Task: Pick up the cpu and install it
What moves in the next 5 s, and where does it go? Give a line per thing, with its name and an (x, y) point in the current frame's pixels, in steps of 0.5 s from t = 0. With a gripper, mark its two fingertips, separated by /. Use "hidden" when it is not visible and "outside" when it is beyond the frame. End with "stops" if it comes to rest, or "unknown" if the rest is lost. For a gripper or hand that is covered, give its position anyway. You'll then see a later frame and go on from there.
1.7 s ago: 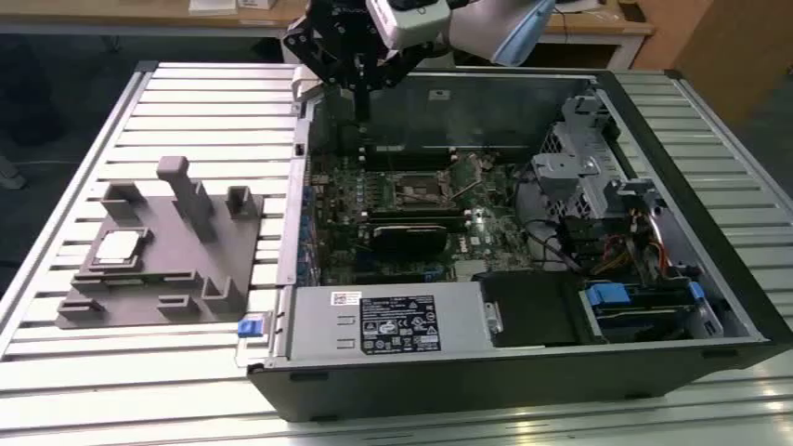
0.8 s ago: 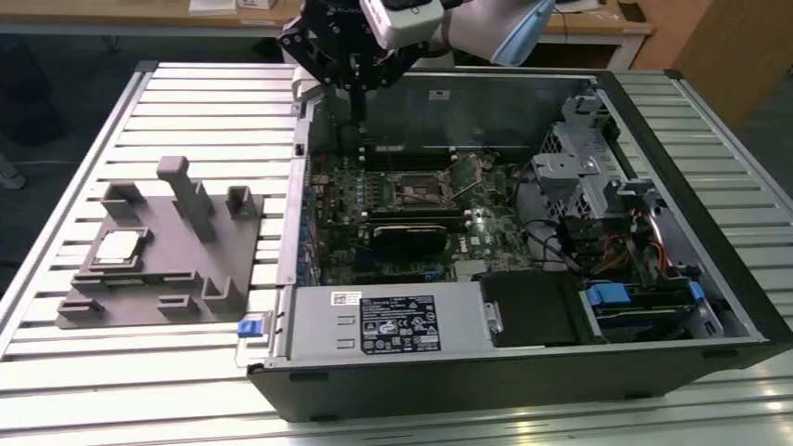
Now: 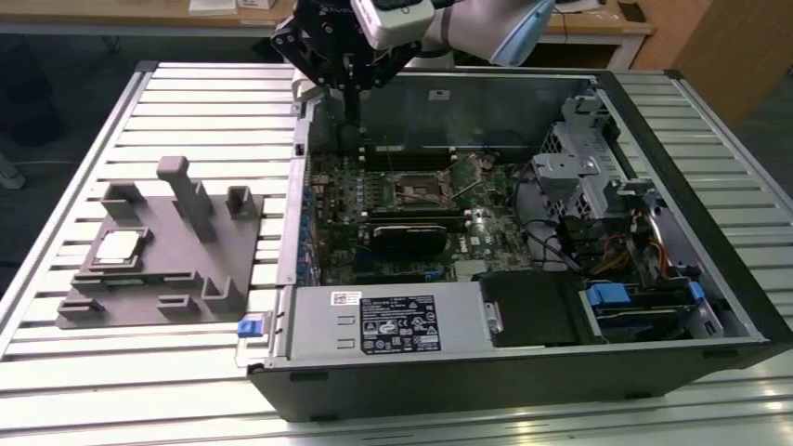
gripper: (355, 126)/(354, 126) (353, 126)/(352, 126) (351, 127)/(350, 127) (349, 127)/(348, 127) (346, 127)/(345, 127) (343, 128)/(342, 128) (339, 129)/(339, 129) (336, 129)/(335, 129) (331, 130)/(331, 130) (327, 130)/(327, 130) (323, 130)/(323, 130)

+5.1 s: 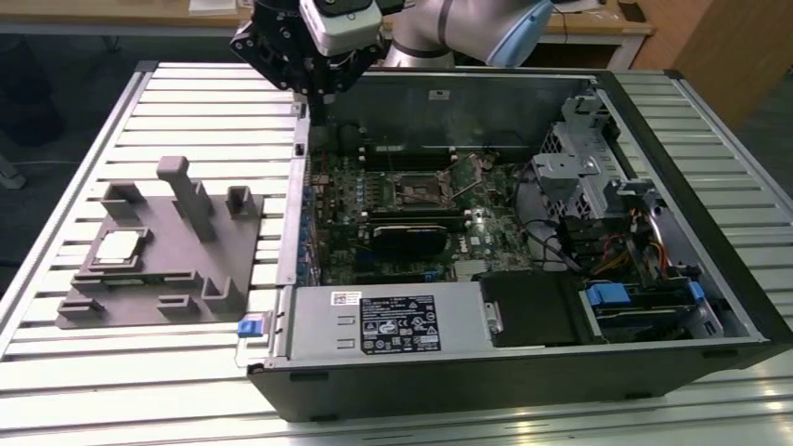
gripper: (322, 130)/(322, 130) (319, 131)/(318, 131) (315, 131)/(314, 131) (311, 131)/(310, 131) (307, 131)/(306, 131) (303, 132)/(303, 132) (298, 132)/(297, 132) (291, 133)/(291, 133) (288, 133)/(287, 133) stops

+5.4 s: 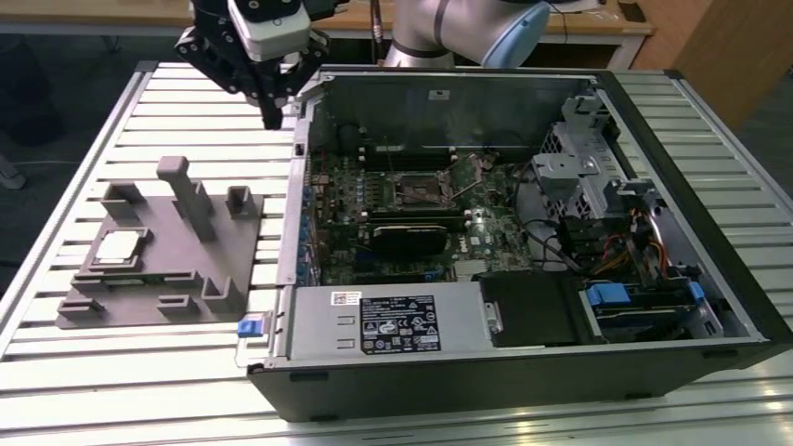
gripper: (279, 134)/(278, 134) (276, 134)/(275, 134) (272, 135)/(272, 135) (268, 135)/(268, 135) (264, 136)/(263, 136) (259, 136)/(259, 136) (255, 136)/(254, 136) (251, 137)/(250, 137) (247, 137)/(246, 137) (243, 138)/(243, 138) (240, 138)/(239, 138)

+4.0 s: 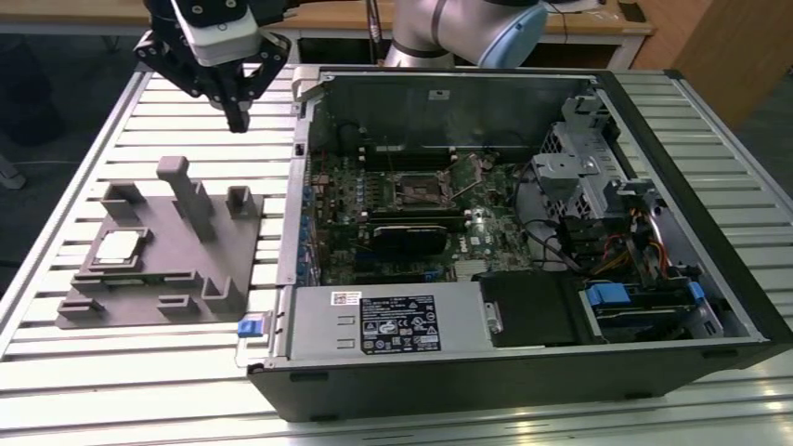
gripper: (247, 137)/(246, 137) (243, 138)/(243, 138) (240, 138)/(239, 138) (237, 138)/(236, 138) (233, 139)/(232, 139) (229, 139)/(228, 139) (225, 139)/(225, 139) (221, 140)/(220, 140) (216, 140)/(215, 140) (210, 141)/(209, 141) (204, 142)/(203, 142)

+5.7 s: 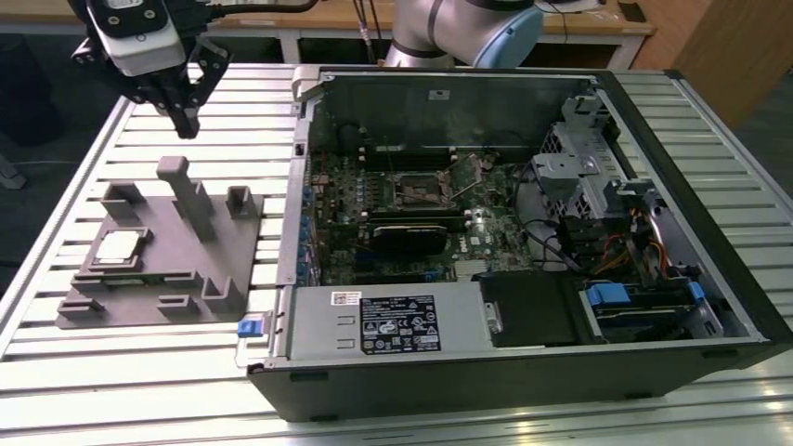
gripper: (197, 144)/(196, 144) (192, 145)/(192, 145) (188, 145)/(187, 145) (184, 146)/(184, 146) (180, 147)/(179, 147) (176, 148)/(175, 148) (171, 148)/(170, 148) (165, 149)/(164, 149) (159, 150)/(159, 150) (154, 150)/(153, 150) (148, 151)/(148, 151)

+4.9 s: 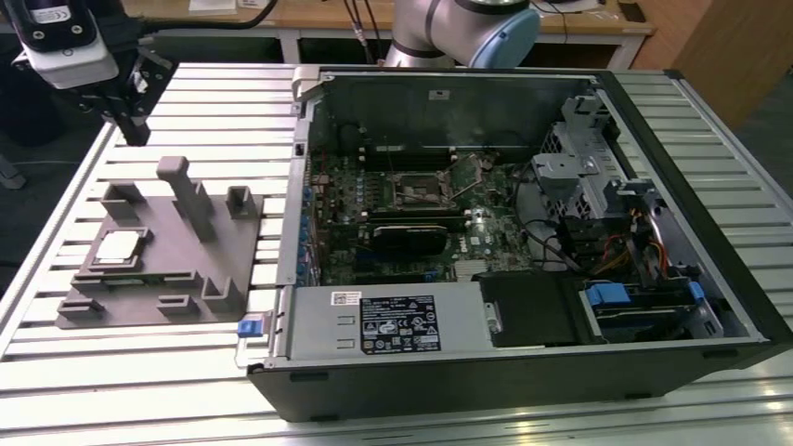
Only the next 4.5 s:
gripper: (150, 151)/(149, 151) (144, 152)/(143, 152) (139, 152)/(138, 152) (133, 153)/(133, 153) (128, 154)/(127, 154) (123, 154)/(122, 154) (118, 155)/(117, 155) (112, 156)/(112, 155) (107, 156)/(107, 156) (103, 157)/(102, 157)

